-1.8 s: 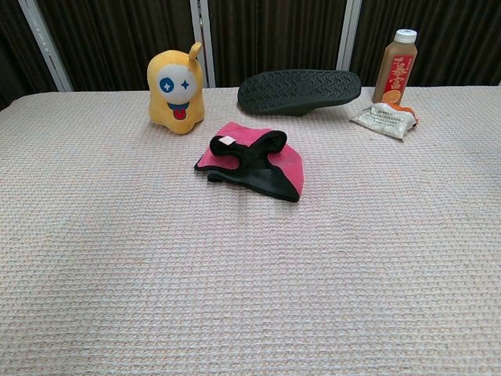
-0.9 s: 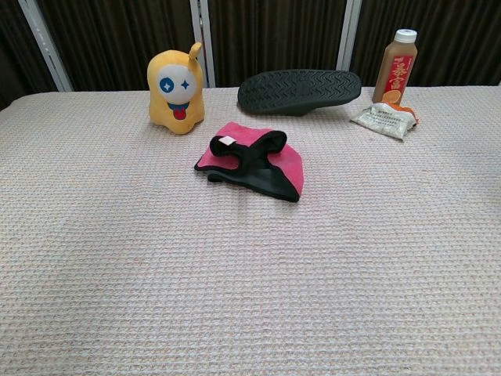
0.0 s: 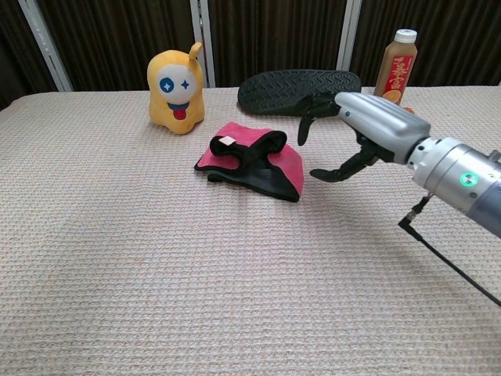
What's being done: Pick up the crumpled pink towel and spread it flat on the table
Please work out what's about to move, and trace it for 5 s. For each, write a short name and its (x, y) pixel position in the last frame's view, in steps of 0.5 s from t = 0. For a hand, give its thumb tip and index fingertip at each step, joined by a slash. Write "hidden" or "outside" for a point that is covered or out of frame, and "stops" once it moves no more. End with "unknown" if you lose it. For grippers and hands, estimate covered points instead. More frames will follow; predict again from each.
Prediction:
pink towel with black trim: (253, 161) (253, 161) (253, 161) (253, 161) (253, 161) (253, 161) (256, 155) (260, 141) (262, 121) (275, 107) (287, 97)
left robot hand: outside outside outside outside outside outside outside outside outside (37, 186)/(60, 91) (94, 150)/(101, 54)
right robot hand: (310, 172)/(301, 145) (268, 159)/(264, 130) (256, 173)/(251, 146) (251, 167)/(248, 139) (250, 170)/(248, 143) (253, 153)/(251, 145) (261, 113)/(258, 112) (271, 54)/(268, 53) outside outside outside

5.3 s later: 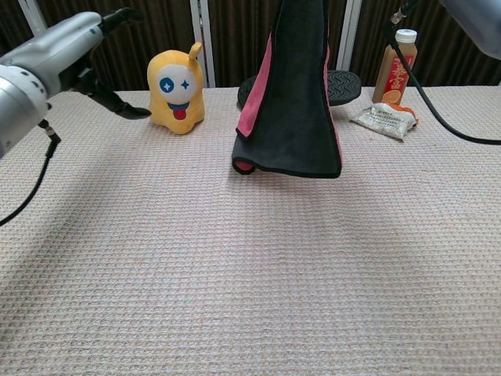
pink towel with black trim: (293, 92) (294, 89) (289, 92) (285, 94) (287, 93) (284, 94) (281, 94) (282, 94) (288, 95) (292, 96) (295, 94)
left robot hand: (150, 114)/(142, 17) (211, 110)/(199, 17) (239, 120)/(223, 32) (257, 131)/(243, 43) (259, 137)/(244, 51) (234, 119)/(221, 36) (218, 113)/(211, 75) (217, 111)/(211, 96) (221, 110)/(218, 99) (225, 105)/(223, 93) (218, 92)/(217, 81)

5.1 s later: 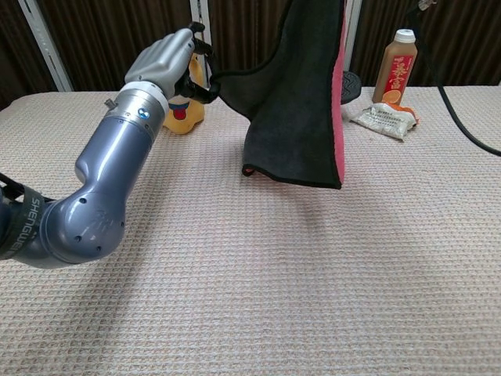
pink towel with black trim: (295, 94) (292, 85) (272, 61) (284, 67) (292, 85) (292, 120) (294, 157) (294, 172) (288, 179) (286, 190) (280, 197)
left robot hand: (217, 89)/(216, 79) (206, 9)/(205, 2) outside outside (225, 2)/(222, 0) (211, 63)/(211, 51) (214, 110)/(216, 98) (210, 136)/(214, 124) (197, 150)/(202, 139) (189, 173)/(193, 162) (172, 182)/(176, 172)
right robot hand: outside outside outside outside outside (391, 27)/(386, 32) (386, 77)/(381, 83) (386, 110)/(381, 116) (386, 136)/(380, 140) (389, 162)/(384, 168) (373, 185)/(368, 190)

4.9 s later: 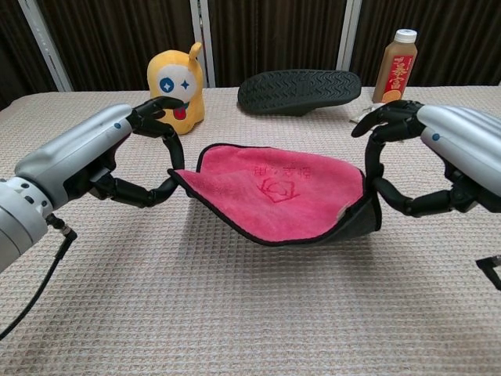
pink towel with black trim: (282, 195) (275, 203) (270, 217) (270, 225) (272, 229) stops
left robot hand: (175, 179)/(179, 169) (161, 195)/(166, 184) (157, 229)/(169, 186) (141, 241)/(168, 153) (117, 221)/(146, 127) (71, 208)/(117, 146) (105, 200)/(151, 159) (152, 184)/(189, 152) (177, 195)/(211, 168) (173, 201)/(209, 175) (170, 199)/(205, 173)
right robot hand: (376, 181)/(371, 186) (359, 200)/(356, 204) (349, 230)/(332, 192) (363, 248)/(325, 143) (396, 231)/(355, 122) (447, 234)/(405, 125) (460, 220)/(423, 115) (470, 198)/(437, 99) (482, 192)/(450, 94) stops

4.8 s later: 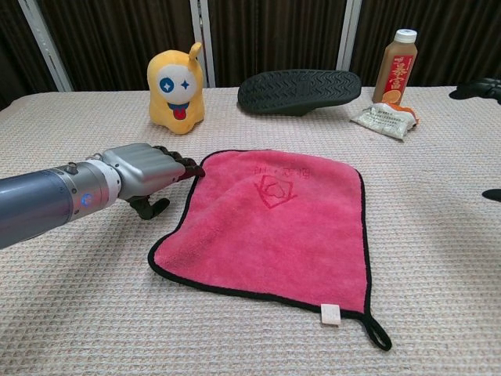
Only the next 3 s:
left robot hand: (168, 201)/(204, 175) (171, 197)/(207, 171) (181, 203)/(218, 175) (177, 204)/(215, 176) (168, 202)/(205, 174) (152, 186)/(186, 120) outside
right robot hand: (482, 193)/(449, 96) (479, 190)/(447, 94) (484, 187)/(454, 92) (483, 189)/(453, 93) (479, 191)/(448, 96) (496, 195)/(478, 99) outside

